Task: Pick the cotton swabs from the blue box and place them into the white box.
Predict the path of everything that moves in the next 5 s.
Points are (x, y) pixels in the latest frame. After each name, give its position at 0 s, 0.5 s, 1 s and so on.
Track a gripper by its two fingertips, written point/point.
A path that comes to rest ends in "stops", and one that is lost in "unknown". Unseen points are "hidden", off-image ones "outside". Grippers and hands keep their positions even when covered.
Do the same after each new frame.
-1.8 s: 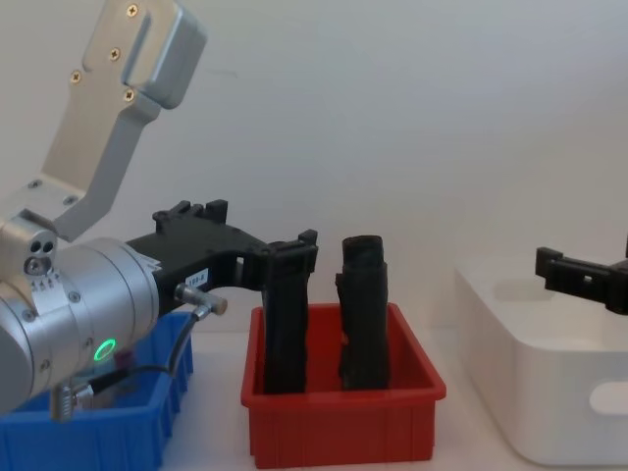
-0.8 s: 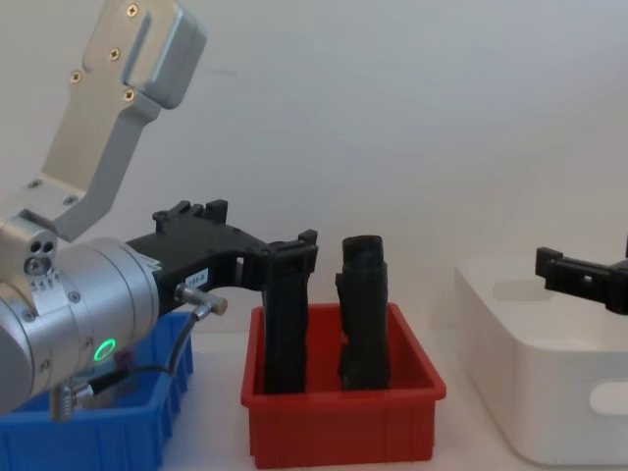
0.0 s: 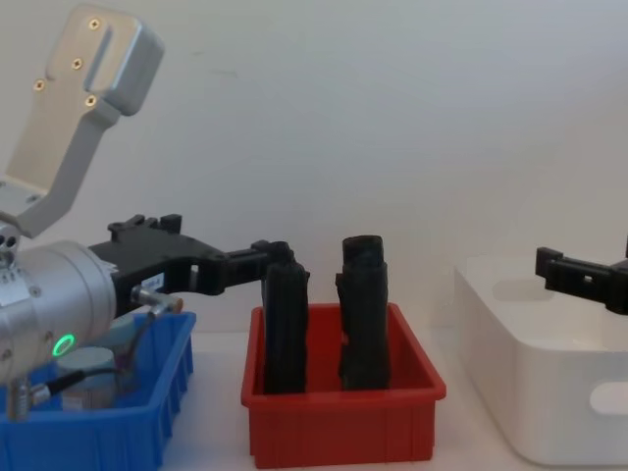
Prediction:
cotton swab jar with light blue lid: (86, 391) (86, 391) (86, 391) (86, 391) (86, 391) (87, 391) (87, 379) (99, 337) (136, 278) (189, 238) (234, 218)
left gripper: (263, 251)/(172, 225) (214, 277)/(130, 255) (171, 302)/(94, 285) (151, 325)/(78, 310) (131, 348)/(62, 334) (117, 364)/(58, 352) (114, 352)/(66, 341) (127, 307)/(78, 294) (165, 249)/(117, 233) (216, 206)/(172, 189) (261, 182)/(220, 167)

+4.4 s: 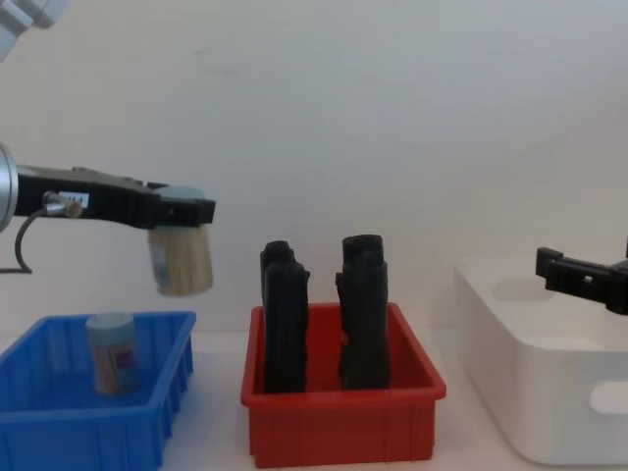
cotton swab jar with light blue lid: (180, 241) (225, 222) (270, 203) (291, 194) (296, 191) (297, 191) (297, 190) (297, 190) (296, 190) (290, 190) (296, 190)
left gripper: (207, 211)/(162, 193) (252, 187)/(210, 171) (298, 163)/(258, 149) (319, 152)/(281, 139) (325, 149)/(286, 136) (325, 149)/(287, 136) (326, 148)/(287, 135) (326, 148)/(287, 135) (325, 148)/(287, 135) (327, 149)/(284, 135) (330, 149)/(279, 134)
right gripper: (545, 261)/(626, 246) (543, 261)/(626, 245) (542, 260)/(626, 245) (506, 251)/(590, 233) (446, 235)/(528, 215) (382, 236)/(462, 212) (318, 237)/(395, 210) (284, 241)/(360, 211) (265, 236)/(329, 210) (256, 230)/(307, 207) (260, 228)/(311, 206)

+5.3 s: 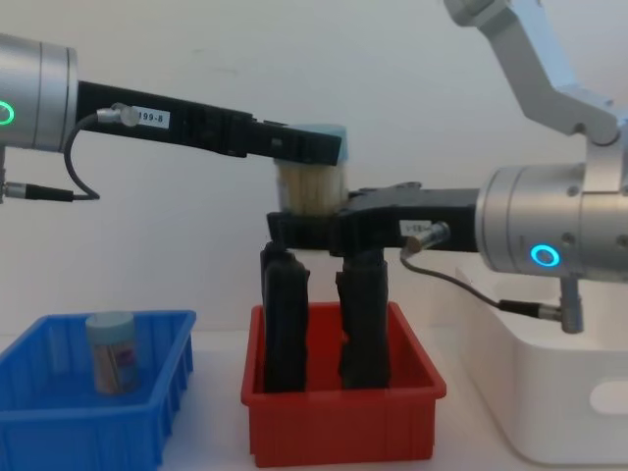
cotton swab jar with light blue lid: (312, 188) (418, 194) (525, 199) (595, 231) (612, 304) (621, 381) (622, 396) stops
left gripper: (332, 149)/(279, 134) (332, 150)/(279, 134) (332, 150)/(279, 134) (332, 150)/(280, 134) (332, 150)/(280, 134) (332, 150)/(280, 134) (332, 157)/(279, 140) (334, 179)/(275, 155) (335, 208)/(267, 179) (331, 227)/(255, 193) (322, 236)/(238, 204)
right gripper: (277, 227)/(328, 205) (381, 228)/(433, 210) (485, 229)/(539, 215) (558, 245)/(609, 233) (584, 284)/(626, 272) (581, 282)/(626, 271) (581, 272)/(626, 259) (577, 265)/(626, 252) (562, 266)/(626, 252) (547, 261)/(626, 247) (545, 260)/(626, 246)

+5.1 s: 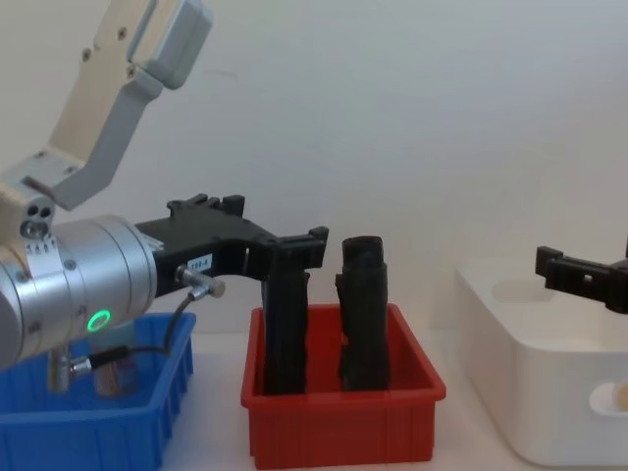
black garbage bag roll: (364, 345) (364, 345) (364, 345) (364, 345) (364, 345) (364, 345) (364, 345) (364, 345) (366, 324) (368, 298) (371, 272)
left gripper: (320, 238)/(234, 206) (310, 241)/(220, 211) stops
right gripper: (545, 260)/(626, 246) (545, 260)/(626, 246) (541, 261)/(626, 245) (499, 267)/(582, 247) (445, 279)/(520, 256) (393, 288)/(461, 263) (361, 294)/(426, 268) (343, 303)/(404, 278) (342, 283)/(397, 261) (345, 255)/(394, 238) (347, 228)/(391, 215)

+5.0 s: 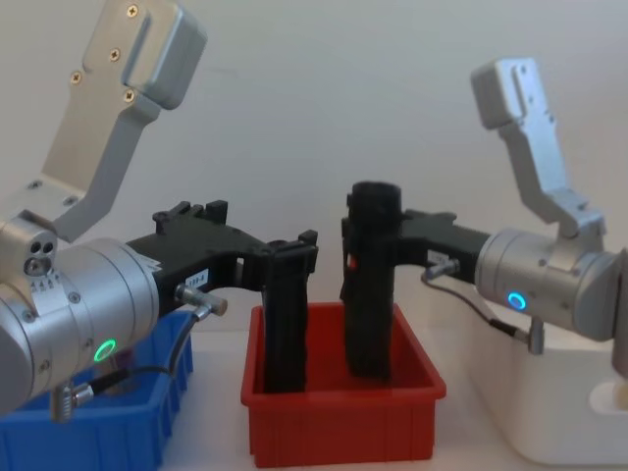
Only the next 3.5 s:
black garbage bag roll: (371, 272) (439, 255) (507, 238) (575, 222) (564, 304) hidden hidden hidden
right gripper: (347, 228)/(391, 215) (415, 209)/(460, 197) (482, 190)/(529, 180) (549, 172)/(599, 162) (542, 196)/(608, 183) (533, 209)/(614, 194) (528, 207)/(613, 192) (528, 206)/(612, 191)

